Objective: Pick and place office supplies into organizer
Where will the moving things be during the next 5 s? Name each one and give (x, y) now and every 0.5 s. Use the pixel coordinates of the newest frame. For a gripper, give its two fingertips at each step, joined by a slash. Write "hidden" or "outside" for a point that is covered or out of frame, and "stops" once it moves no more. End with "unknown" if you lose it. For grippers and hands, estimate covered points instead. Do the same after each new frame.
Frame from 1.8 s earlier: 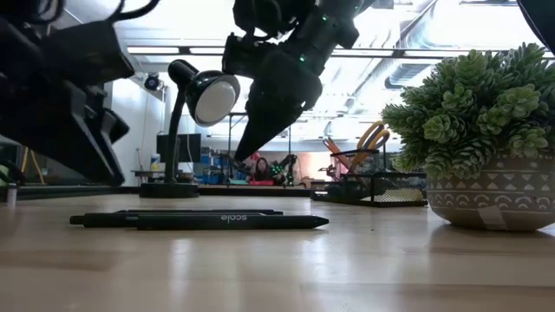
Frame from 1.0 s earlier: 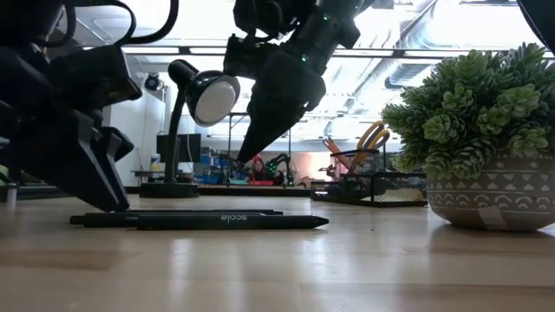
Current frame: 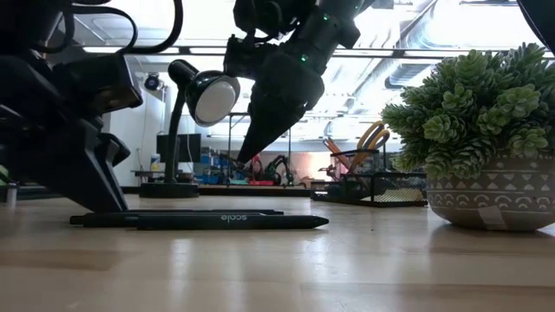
black pen: (199, 213) (200, 206) (201, 198) (217, 214) (217, 214) (217, 214) (217, 214) (217, 214) (217, 214) (216, 214) (211, 212)
robot's left gripper: (121, 221)/(116, 221) (122, 218)/(122, 218) (126, 216)/(126, 216) (136, 205)/(136, 205) (155, 182)/(152, 183) (155, 196)/(140, 198) (154, 204)/(140, 206) (158, 215)/(145, 217) (154, 216)/(152, 216) (160, 211)/(160, 211) (156, 190)/(156, 190)
robot's right gripper: (239, 161)/(238, 161) (239, 161)/(238, 161) (246, 166)/(246, 166) (250, 144)/(251, 144) (252, 142)/(252, 143) (252, 142)/(252, 143) (247, 139)/(247, 140) (246, 139)/(247, 140) (246, 139)/(247, 140) (261, 131)/(262, 132) (289, 134)/(289, 135)

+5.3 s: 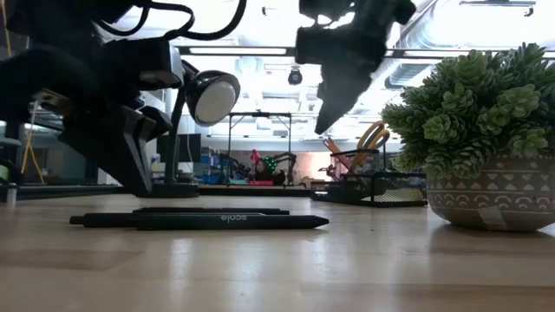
black pen: (176, 218) (176, 218) (176, 218) (176, 218) (178, 219) (182, 216) (190, 207) (204, 181) (236, 123) (270, 65) (287, 22)
black pen: (199, 221) (199, 221) (200, 221) (200, 221) (212, 228) (218, 232) (216, 234) stops
robot's left gripper: (146, 193)/(146, 193) (98, 200)/(90, 199) (118, 200)/(102, 196) (113, 222)/(97, 220) (116, 223)/(105, 221) (118, 218)/(117, 218) (129, 213)/(129, 213) (140, 193)/(140, 193) (190, 133)/(190, 133) (243, 61)/(243, 61) (256, 31)/(256, 31)
robot's right gripper: (313, 130)/(313, 133) (310, 123)/(309, 127) (301, 118)/(300, 122) (299, 118)/(299, 121) (298, 118)/(298, 121) (297, 117)/(297, 120) (297, 118)/(296, 121) (309, 107)/(309, 109) (335, 83)/(336, 84) (344, 69)/(346, 72) (358, 70)/(362, 73)

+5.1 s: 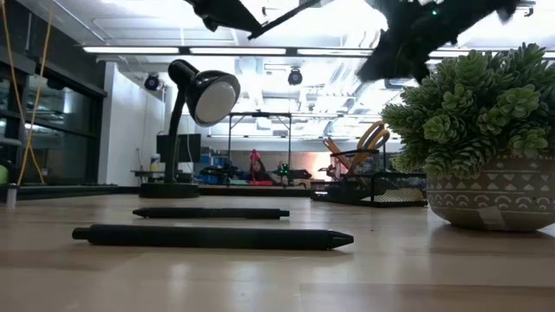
black pen: (290, 14) (288, 9) (285, 5) (284, 1) (288, 1) (319, 19) (358, 73) (355, 127) (354, 150) (344, 160) (340, 164)
robot's left gripper: (257, 29)/(257, 29) (264, 9)/(264, 9) (263, 8)/(263, 8) (264, 8)/(264, 8) (263, 9)/(263, 9) (255, 25)/(255, 23) (246, 37)/(246, 36) (246, 38)/(246, 37) (245, 39)/(246, 38) (245, 39)/(246, 38) (236, 44)/(235, 43)
robot's right gripper: (356, 76)/(359, 80) (330, 19)/(332, 30) outside/(296, 2) outside outside outside (322, 74)/(323, 75) (350, 113)/(352, 113) (345, 140)/(347, 141) (336, 139)/(347, 141) (315, 67)/(318, 78)

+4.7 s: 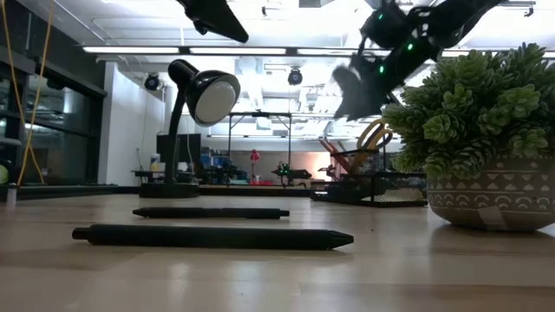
robot's left gripper: (244, 40)/(245, 39) (226, 35)/(224, 34) (192, 36)/(187, 33) (164, 108)/(160, 106) (169, 135)/(166, 134) (210, 154)/(207, 153) (243, 166)/(241, 164) (244, 177)/(242, 176) (255, 181)/(254, 180) (213, 187)/(209, 186) (173, 139)/(169, 138)
robot's right gripper: (333, 121)/(343, 125) (312, 49)/(311, 63) (310, 16)/(309, 33) outside/(322, 18) (289, 8)/(294, 27) (342, 80)/(338, 89) (338, 88)/(333, 96) (354, 101)/(348, 108) (364, 99)/(358, 107) (356, 87)/(352, 95) (322, 100)/(316, 113)

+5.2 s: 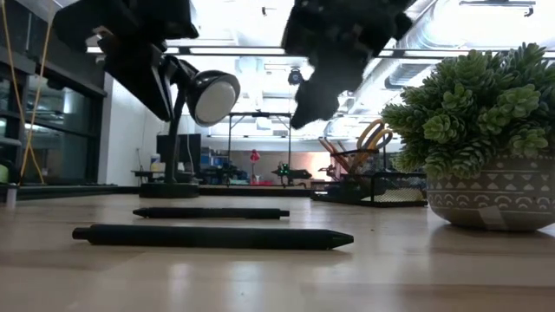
robot's left gripper: (170, 121)/(167, 120) (174, 97)/(172, 96) (166, 72)/(164, 70) (167, 73)/(165, 71) (168, 73)/(166, 71) (165, 76)/(163, 75) (166, 76)/(164, 75) stops
robot's right gripper: (298, 111)/(292, 123) (271, 177)/(266, 186) (258, 204)/(257, 210) (257, 217)/(256, 220) (257, 230)/(257, 230) (259, 231)/(259, 231) (270, 243)/(269, 243) (275, 258)/(273, 257) (274, 263)/(272, 259) (272, 259)/(271, 257) (269, 244)/(269, 243)

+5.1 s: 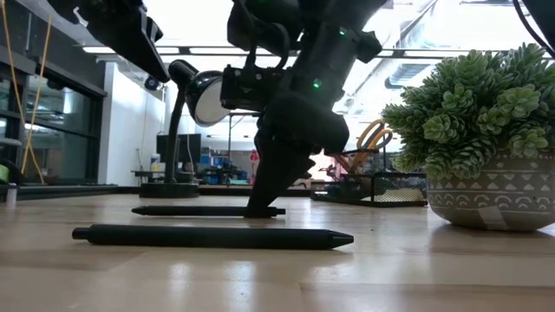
black pen: (209, 211) (220, 211) (227, 211) (228, 211) (230, 211) (230, 211) (230, 211) (230, 211) (227, 211) stops
robot's left gripper: (167, 80)/(166, 79) (163, 85)/(161, 85) (160, 87)/(159, 87) (159, 88)/(158, 88) (160, 87)/(159, 87) stops
robot's right gripper: (269, 239)/(268, 237) (264, 215)/(264, 214) (262, 182)/(262, 182) (272, 210)/(272, 210) (274, 211)/(272, 210) (279, 206)/(277, 206) (273, 202)/(272, 203) (270, 204)/(269, 205) (273, 219)/(271, 219) (270, 219)/(270, 219) (277, 222)/(277, 222)

